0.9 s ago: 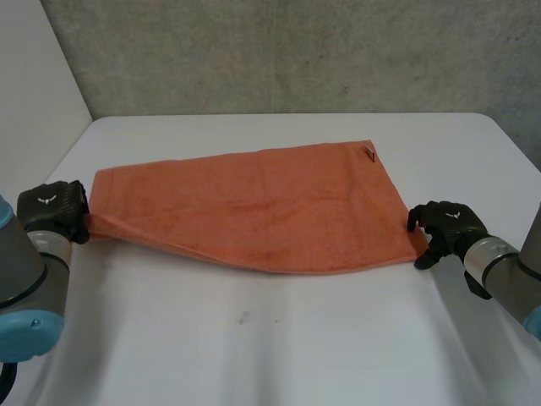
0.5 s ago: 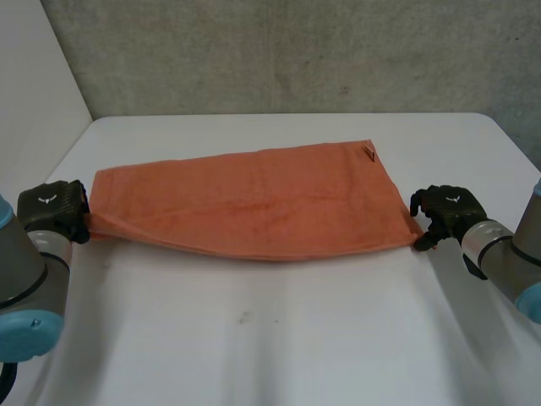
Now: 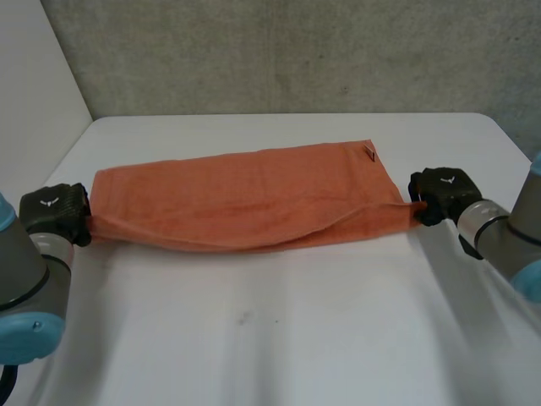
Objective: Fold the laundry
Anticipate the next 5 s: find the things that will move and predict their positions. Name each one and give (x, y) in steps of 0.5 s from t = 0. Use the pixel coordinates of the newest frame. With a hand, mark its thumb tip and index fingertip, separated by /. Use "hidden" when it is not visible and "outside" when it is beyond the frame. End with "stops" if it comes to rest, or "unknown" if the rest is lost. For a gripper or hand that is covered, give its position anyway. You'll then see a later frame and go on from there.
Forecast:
orange towel: (258, 200) (274, 240) (275, 240) (272, 222) (266, 224) (268, 225) (284, 227) (300, 228) (307, 230) (302, 233) (297, 236)
left hand: (89, 233)/(89, 215) (81, 291)/(87, 269) (92, 239)/(96, 216) (125, 205)/(129, 167) (117, 208)/(121, 144) (112, 214)/(114, 134) (111, 223)/(111, 143) (110, 232)/(107, 153) (120, 240)/(118, 162) (149, 247)/(151, 172) (177, 255)/(185, 182)
right hand: (419, 217)/(416, 201) (500, 289)/(490, 276) (467, 233)/(452, 211) (440, 204)/(418, 164) (450, 217)/(431, 164) (438, 217)/(419, 161) (395, 200)/(373, 157) (351, 184)/(326, 152) (334, 181)/(309, 158) (355, 201)/(336, 179) (375, 220)/(363, 199)

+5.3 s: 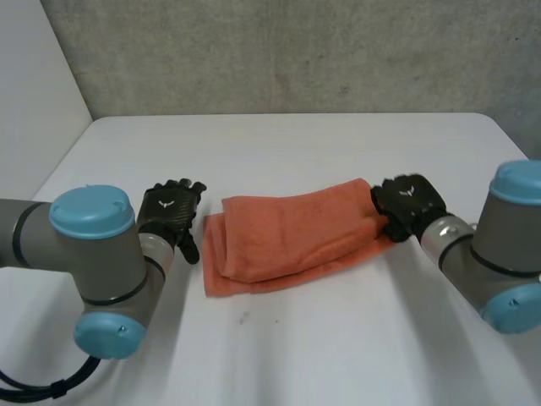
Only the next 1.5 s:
orange towel: (294, 238) (260, 239) (257, 246) (258, 248)
left hand: (194, 260)/(205, 188) (187, 233)/(188, 152) (204, 240)/(203, 163) (227, 281)/(225, 212)
right hand: (388, 232)/(380, 211) (266, 225)/(244, 182) (278, 238)/(259, 169) (290, 268)/(277, 211)

